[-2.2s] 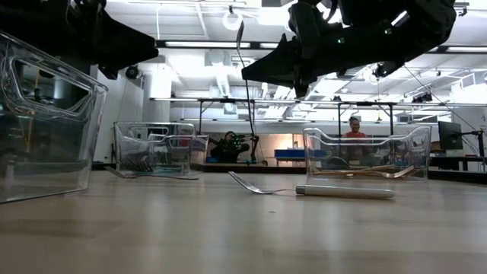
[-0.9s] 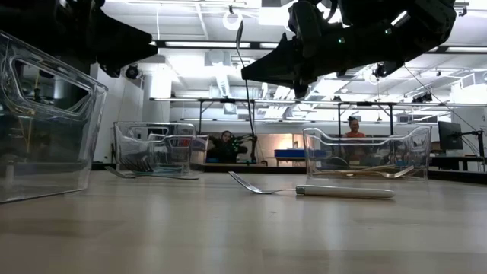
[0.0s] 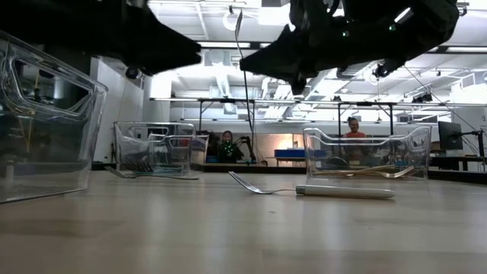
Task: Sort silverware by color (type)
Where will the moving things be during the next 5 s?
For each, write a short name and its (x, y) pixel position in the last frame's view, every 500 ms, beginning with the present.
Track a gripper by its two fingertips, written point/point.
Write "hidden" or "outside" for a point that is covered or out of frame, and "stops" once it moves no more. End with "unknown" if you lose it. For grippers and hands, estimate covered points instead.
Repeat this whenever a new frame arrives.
metal fork: (244, 70) (241, 42) (241, 42) (209, 32) (177, 21) (150, 12) (146, 9) (158, 14) (203, 30) (236, 42) hidden
robot's left gripper: (200, 58)/(200, 48) (233, 74)/(232, 60) (260, 85)/(261, 71) (260, 88)/(260, 86) (229, 94)/(229, 93) (170, 52)/(170, 49) (168, 51)/(168, 48) (182, 53)/(181, 51) (241, 75)/(242, 74) (250, 85)/(251, 83) (245, 89)/(247, 82)
robot's right gripper: (241, 65)/(241, 65) (239, 36)/(239, 36) (239, 37)/(239, 37) (239, 38)/(239, 38) (240, 36)/(242, 50) (245, 40)/(247, 54) (245, 40)/(247, 53) (243, 29)/(245, 44) (237, 28)/(239, 45) (228, 21)/(230, 38) (231, 32)/(231, 33)

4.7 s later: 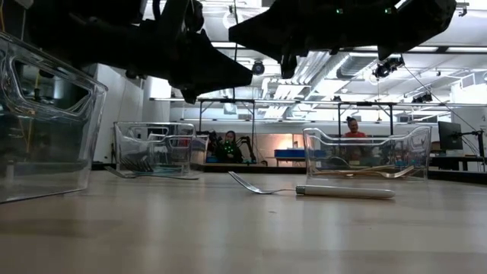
robot's left gripper: (251, 80)/(252, 78) (221, 80)/(222, 71) (179, 44)/(176, 29) (176, 38)/(171, 21) (176, 38)/(172, 23) (176, 39)/(172, 24) (176, 39)/(172, 24) (176, 39)/(172, 24) (176, 41)/(172, 26) stops
robot's right gripper: (229, 31)/(230, 36) (251, 31)/(251, 31) outside outside outside outside outside outside (289, 149)/(286, 144) (292, 185)/(291, 181) (314, 211)/(312, 205)

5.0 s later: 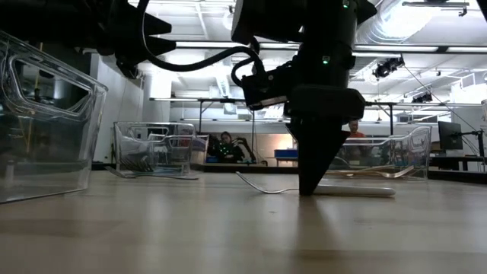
white-handled fork: (317, 188) (322, 187) (317, 186) (312, 185) (312, 185) (312, 185) (312, 184) (312, 182) (313, 180) (314, 178) (301, 181)
robot's left gripper: (176, 44)/(172, 29) (175, 41)/(172, 26) (164, 35)/(158, 19) (159, 29)/(152, 12) (158, 32)/(152, 15) (158, 35)/(152, 19) (158, 36)/(152, 19) stops
robot's right gripper: (314, 211)/(312, 205) (323, 209)/(322, 208) (299, 192)/(299, 192) (276, 128)/(276, 128) (308, 171)/(310, 172) (307, 204)/(308, 195) (314, 208)/(314, 206) (303, 175)/(303, 175) (282, 157)/(282, 157) (284, 165)/(284, 165) (289, 180)/(289, 180)

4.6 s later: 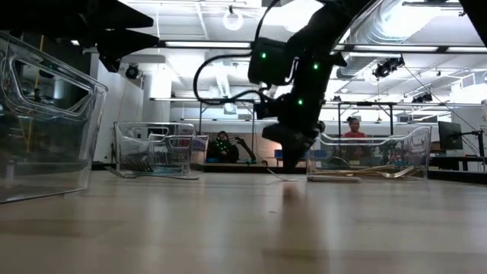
white-handled fork: (314, 178) (298, 182) (281, 185) (265, 189) (265, 189) (265, 189) (273, 189) (286, 187) (299, 185) stops
robot's left gripper: (158, 39)/(154, 22) (158, 39)/(154, 23) (158, 39)/(154, 23) (158, 39)/(153, 22) (158, 38)/(152, 22) (158, 39)/(152, 22) (158, 45)/(153, 30) (159, 47)/(156, 32) (159, 47)/(156, 32) (197, 85)/(198, 74) (227, 147)/(216, 160)
robot's right gripper: (286, 172)/(286, 172) (289, 183)/(289, 183) (287, 186)/(287, 186) (269, 161)/(269, 161) (268, 154)/(266, 155) (269, 194)/(252, 185) (284, 218)/(281, 215) (275, 204)/(275, 203) (293, 182)/(293, 182) (268, 96)/(268, 96) (266, 42)/(266, 42)

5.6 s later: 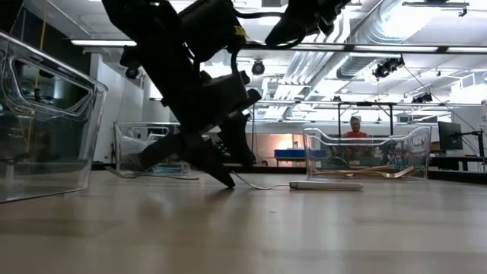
white-handled fork: (298, 185) (299, 183) (281, 139) (255, 78) hidden hidden hidden (118, 2) hidden hidden hidden
clear plastic bin: (47, 122) (47, 122) (42, 123) (35, 124) stops
robot's left gripper: (250, 172)/(233, 187) (246, 177)/(238, 183) (224, 165)/(224, 165) (175, 34)/(175, 34) outside (157, 3)/(157, 3) (156, 5)/(156, 5) outside outside outside outside
robot's right gripper: (267, 43)/(267, 43) (268, 45)/(268, 45) (269, 47)/(269, 47) (314, 68)/(314, 68) (285, 79)/(285, 79) (270, 28)/(270, 28) (271, 31)/(271, 31) (271, 36)/(271, 36) (271, 38)/(271, 38) stops

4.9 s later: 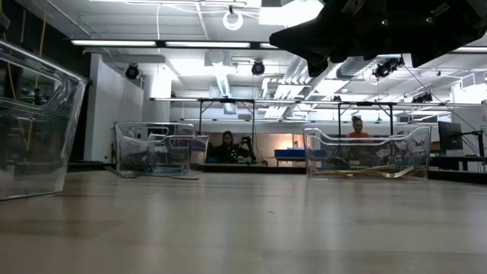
metal fork: (151, 175) (151, 175) (151, 175) (151, 175) (151, 175) (151, 175) (154, 175) (172, 177) stops
robot's left gripper: outside outside (173, 72)/(175, 71) (155, 128)/(155, 128) (150, 159)/(150, 159) (150, 168)/(150, 168) (155, 175)/(155, 175) (184, 168)/(184, 168) (203, 117)/(203, 117) (143, 125)/(148, 123) (118, 162)/(131, 157)

